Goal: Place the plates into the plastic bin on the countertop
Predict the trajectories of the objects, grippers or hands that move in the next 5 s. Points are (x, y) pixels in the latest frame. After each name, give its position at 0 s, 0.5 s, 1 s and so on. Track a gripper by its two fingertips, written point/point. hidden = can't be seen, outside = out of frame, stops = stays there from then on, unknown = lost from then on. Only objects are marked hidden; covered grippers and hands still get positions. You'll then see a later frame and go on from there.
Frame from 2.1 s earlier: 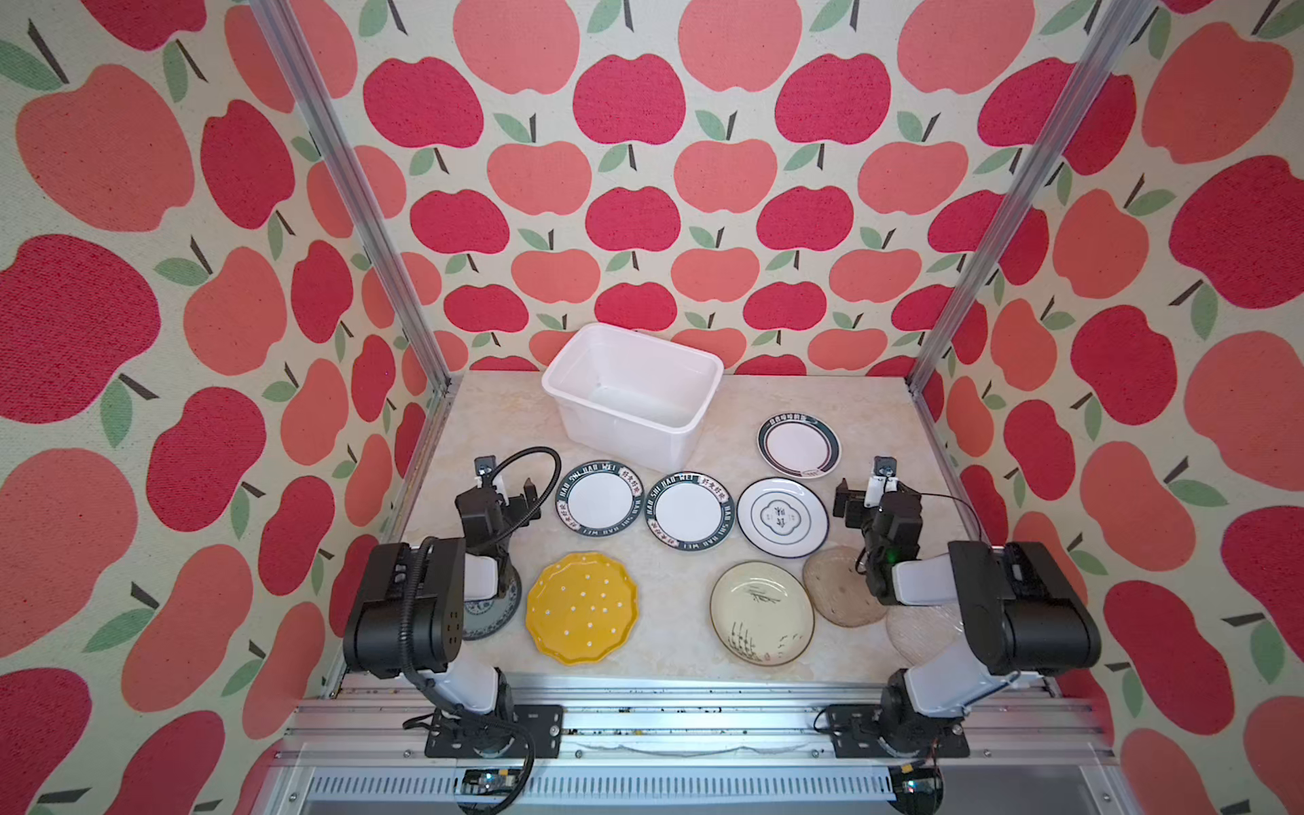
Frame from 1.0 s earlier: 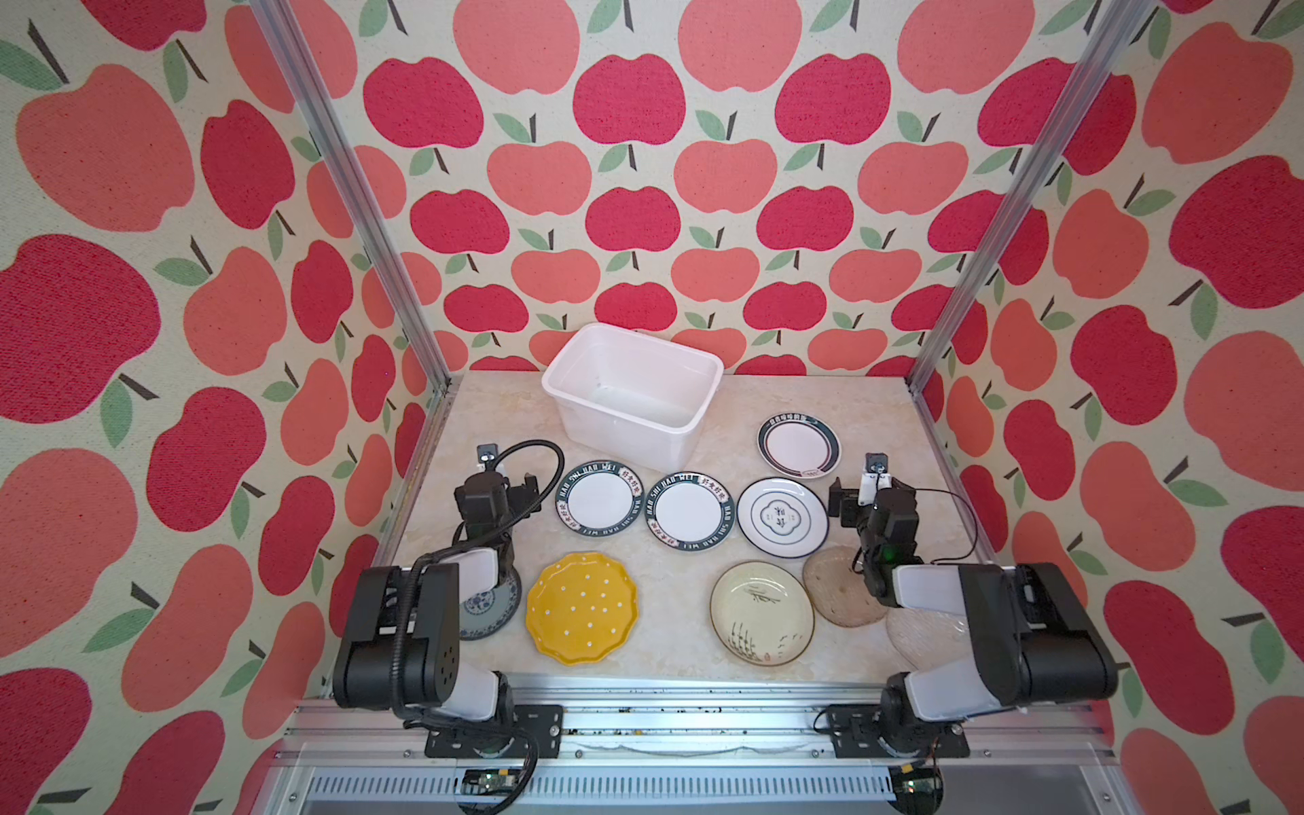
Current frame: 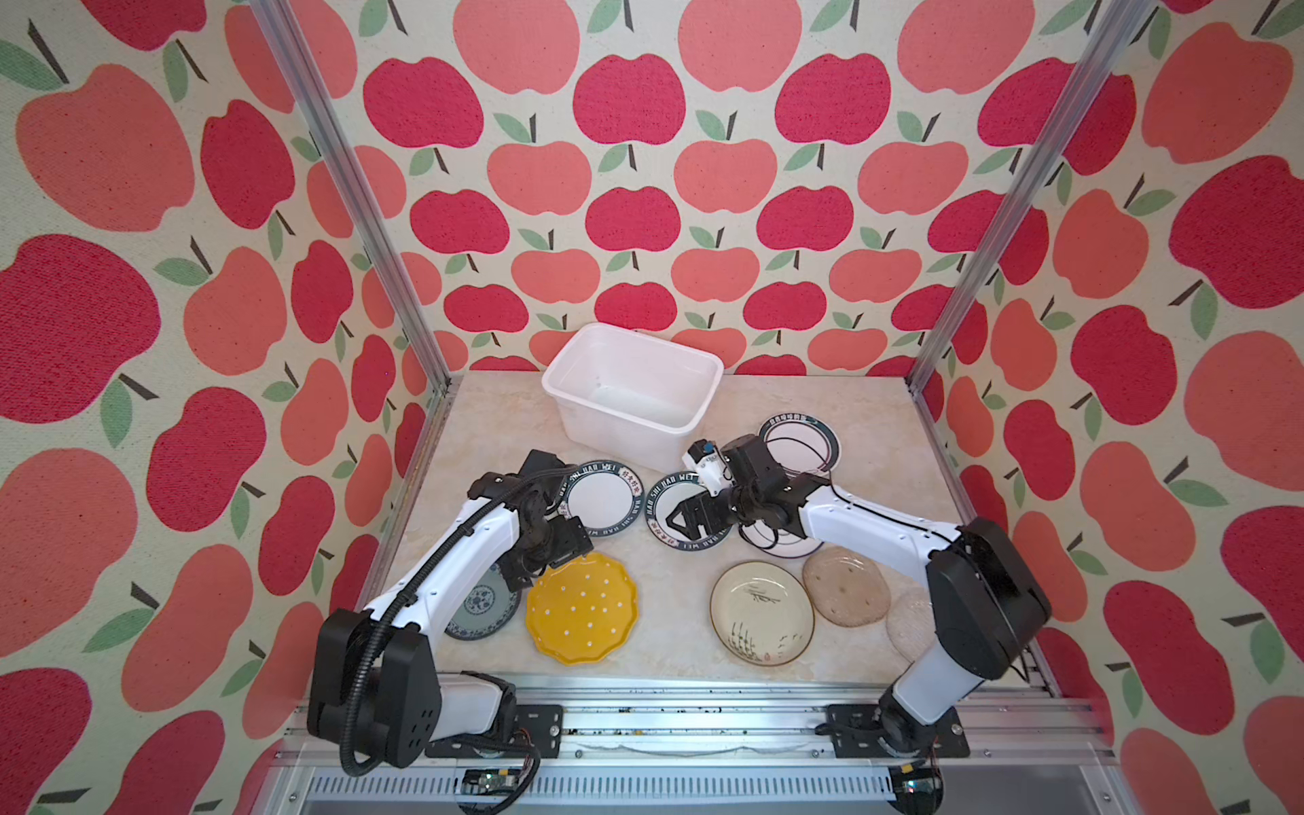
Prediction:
yellow dotted plate: (581, 605) (581, 605) (581, 605) (586, 603) (594, 597) (600, 591) (604, 584) (604, 582) (607, 584) (609, 590) (608, 599)
left gripper: (591, 546)/(546, 566) (589, 597)/(518, 639) (584, 609)/(522, 660) (582, 603)/(534, 650) (584, 599)/(546, 639) (589, 595)/(554, 633) (594, 592)/(559, 628) (595, 591)/(560, 627) stops
right gripper: (668, 520)/(693, 540) (626, 570)/(653, 580) (610, 586)/(639, 590) (610, 587)/(640, 586) (617, 582)/(650, 580) (625, 573)/(659, 571) (631, 562)/(663, 562) (631, 558)/(665, 558) (634, 564)/(665, 564) stops

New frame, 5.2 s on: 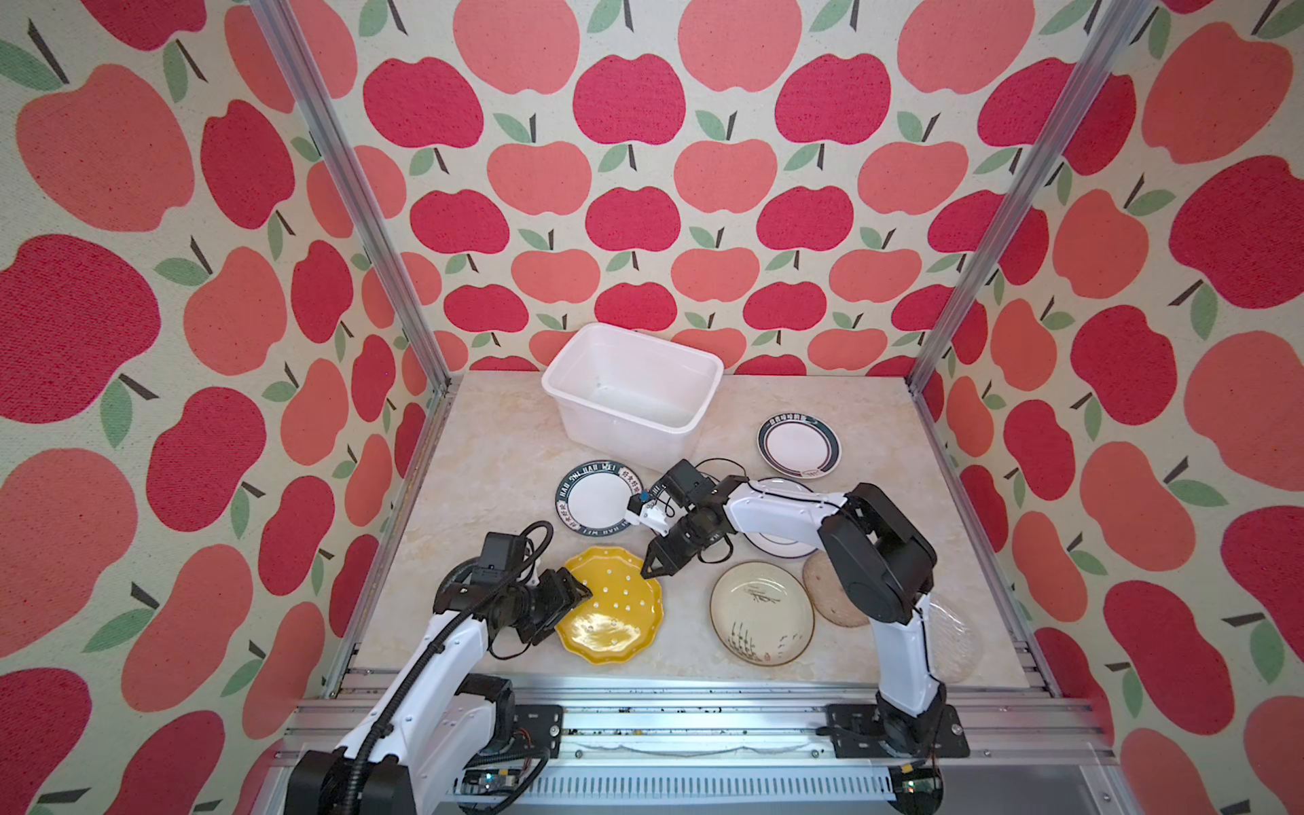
yellow dotted plate: (607, 603) (617, 615) (624, 588) (628, 575) (621, 570) (604, 526) (596, 425) (608, 356) (642, 349) (641, 370) (640, 391)
left gripper: (591, 591)/(566, 617) (596, 582)/(571, 606) (607, 586)/(589, 600) (608, 586)/(595, 594) (598, 586)/(590, 592) (581, 547)/(575, 553) (576, 449)/(570, 455) (591, 374)/(586, 380) (621, 358)/(617, 364) (621, 376)/(617, 382) (620, 393)/(616, 399)
right gripper: (642, 573)/(662, 573) (647, 576)/(662, 578) (656, 555)/(667, 557) (660, 547)/(671, 549) (658, 537)/(673, 541) (676, 493)/(697, 503) (726, 427)/(744, 445) (736, 442)/(753, 458) (738, 449)/(757, 466) (743, 454)/(761, 470) (748, 459)/(765, 475)

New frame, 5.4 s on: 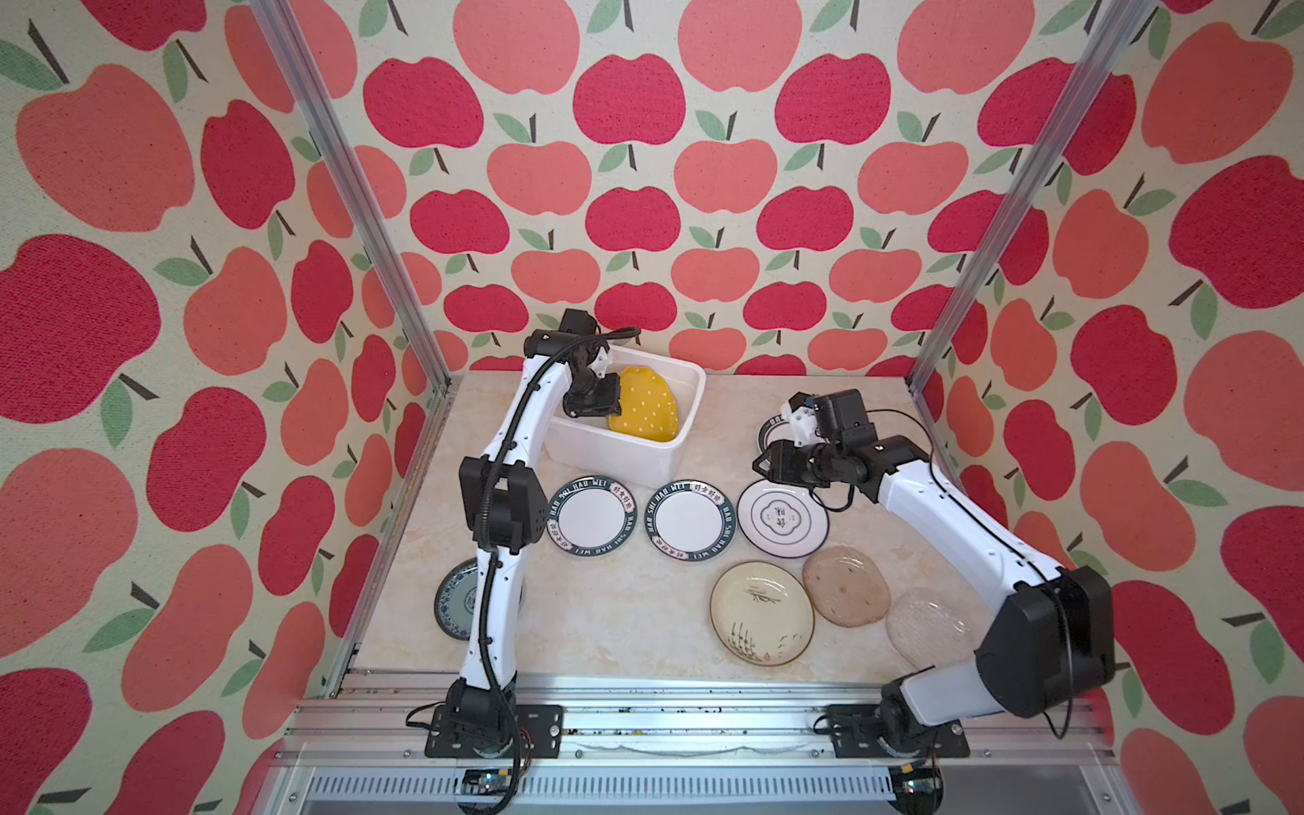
white plate with green and red rim: (799, 444) (799, 444) (799, 444) (799, 444) (799, 444) (799, 444) (799, 444) (799, 444) (799, 444) (795, 444) (755, 418)
left gripper: (619, 407)/(615, 414) (619, 418)/(615, 424) (623, 418)/(617, 426) (628, 405)/(623, 426) (628, 378)/(625, 405) (654, 374)/(646, 406) (697, 387)/(681, 422) (725, 414)/(699, 444) (748, 438)/(709, 465) (744, 434)/(707, 460) (708, 405)/(685, 429)
right gripper: (752, 463)/(768, 479) (754, 465)/(770, 481) (758, 460)/(774, 479) (758, 460)/(774, 479) (773, 455)/(789, 473) (804, 459)/(821, 481) (848, 471)/(866, 497) (831, 469)/(841, 491) (819, 458)/(829, 479) (819, 467)/(825, 473) (787, 435)/(793, 441)

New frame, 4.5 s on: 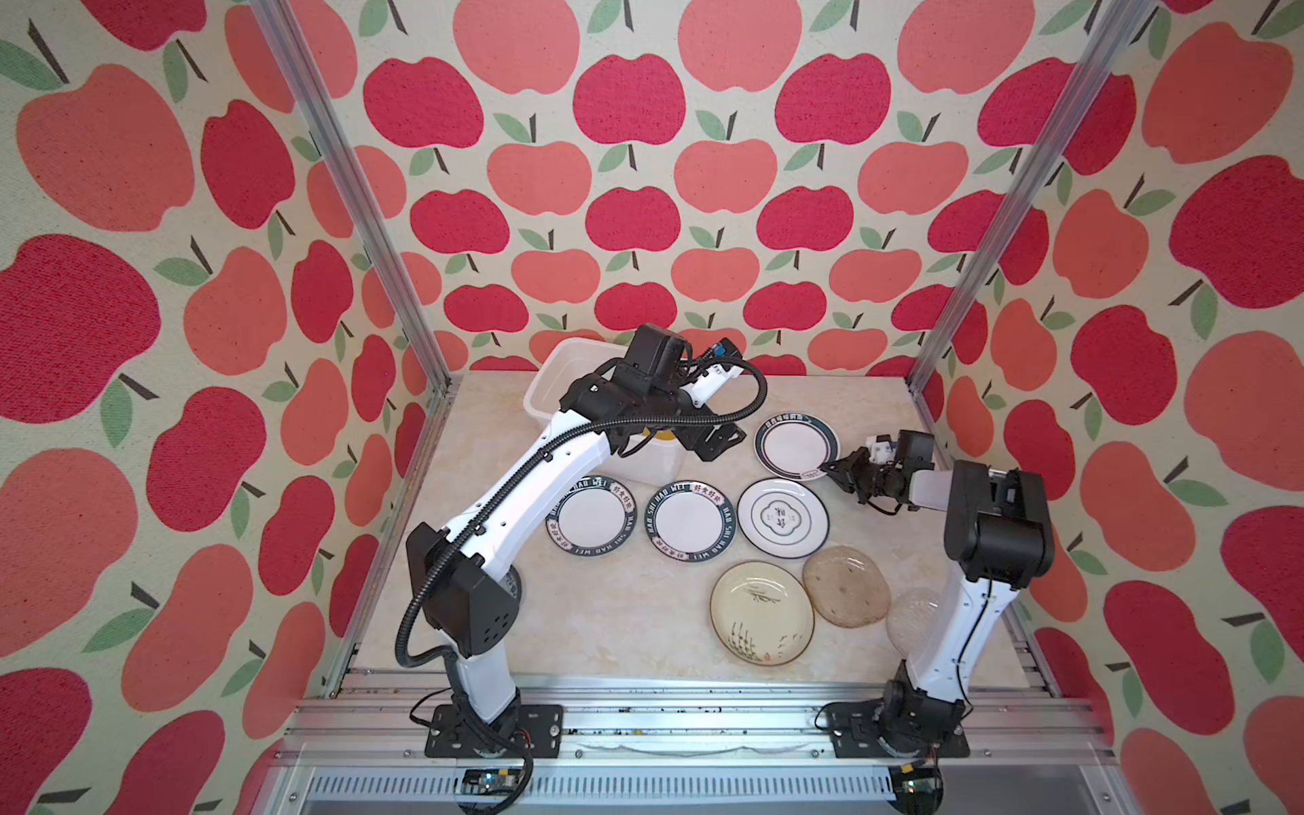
white plate with green and red rim: (795, 444) (755, 418) (715, 391) (706, 390) (691, 392) (668, 400) (644, 407) (631, 413) (636, 415) stops
left gripper: (744, 434)/(707, 460) (708, 405)/(685, 429) (672, 377)/(662, 397) (667, 382)/(661, 393) (657, 387)/(653, 394) (639, 393)/(634, 400) (620, 398)/(616, 406) (612, 403)/(608, 411) (618, 407)/(614, 415) (624, 410)/(620, 418) (630, 412)/(624, 421)
right gripper: (819, 467)/(825, 473) (787, 435)/(793, 441) (756, 403)/(760, 410) (747, 402)/(751, 408) (747, 401)/(753, 409) (761, 399)/(771, 412) (774, 398)/(790, 416) stops

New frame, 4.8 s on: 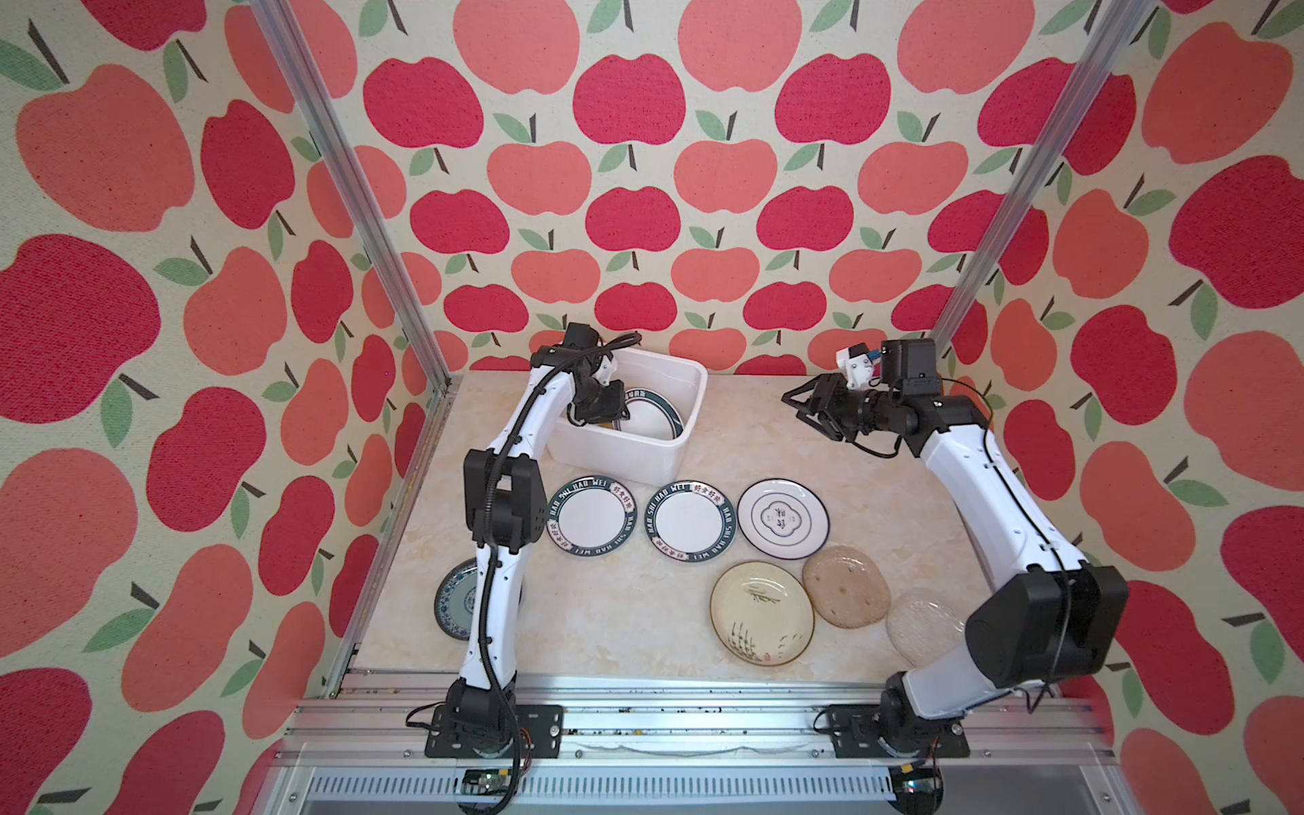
left gripper: (628, 412)/(621, 420) (634, 414)/(628, 424) (636, 410)/(634, 432) (621, 382)/(620, 409) (607, 355)/(606, 386) (629, 422)/(625, 453) (649, 505)/(621, 536) (665, 520)/(630, 548) (669, 525)/(636, 552) stops
right gripper: (780, 397)/(799, 418) (780, 401)/(799, 422) (784, 401)/(801, 422) (775, 426)/(793, 444) (766, 451)/(785, 466) (742, 470)/(764, 479) (719, 468)/(742, 474) (705, 480)/(726, 486) (702, 497)/(720, 502) (703, 505)/(716, 508) (718, 500)/(726, 503)

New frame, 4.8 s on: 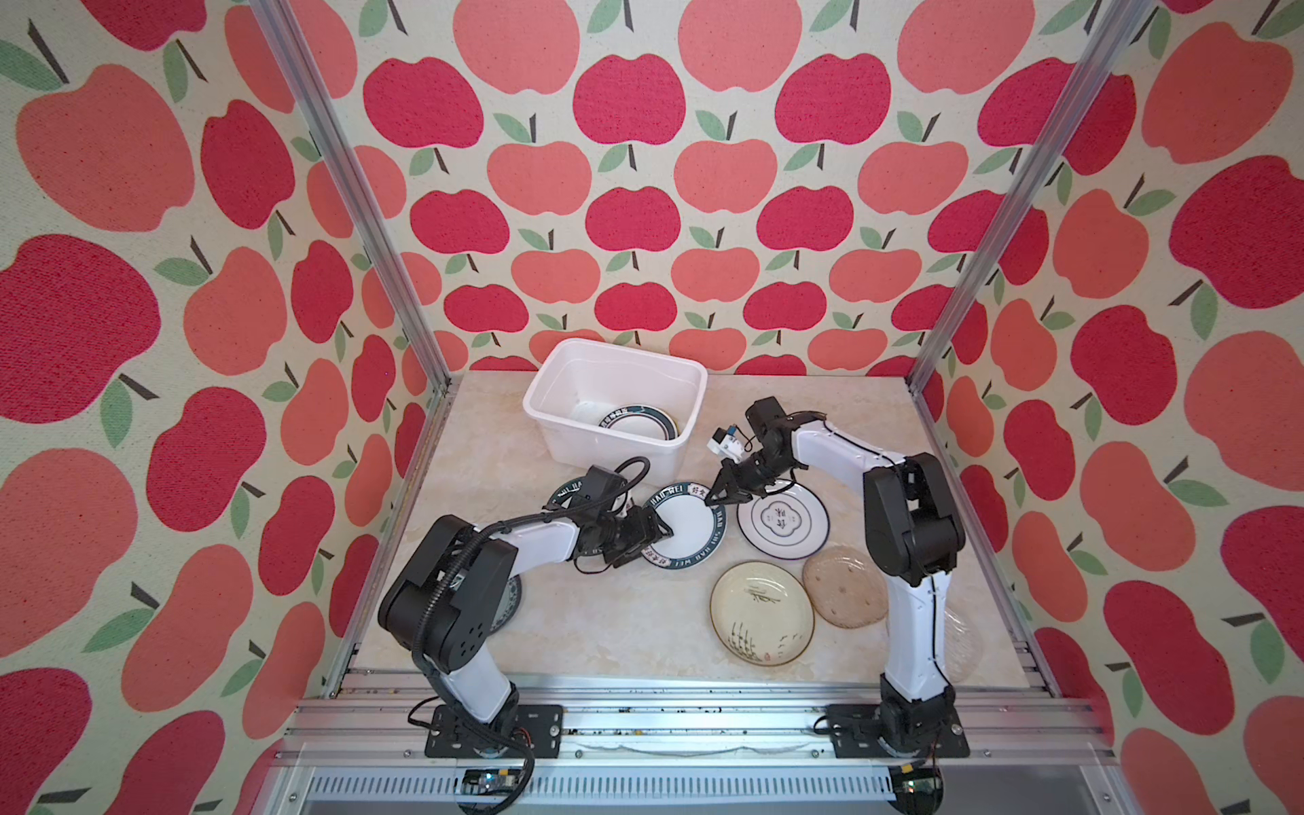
white plate with lettered green rim: (681, 526) (710, 526) (725, 489) (705, 424) (677, 393) (672, 389) (670, 387) (621, 355) (623, 393) (623, 405) (629, 412)
left gripper: (672, 530)/(640, 554) (669, 515)/(647, 538) (646, 452)/(627, 479) (633, 400)/(617, 428) (638, 389)/(623, 414) (640, 395)/(632, 405) (634, 395)/(630, 401) (591, 359)/(587, 367) (601, 381)/(597, 389) (607, 393)/(603, 401) (612, 399)/(608, 407)
right gripper: (705, 501)/(713, 503) (738, 498)/(745, 502) (760, 463)/(767, 468) (747, 410)/(751, 417) (717, 387)/(721, 395) (713, 383)/(717, 391) (709, 377)/(723, 395) (774, 373)/(789, 393) (774, 393)/(790, 414) stops

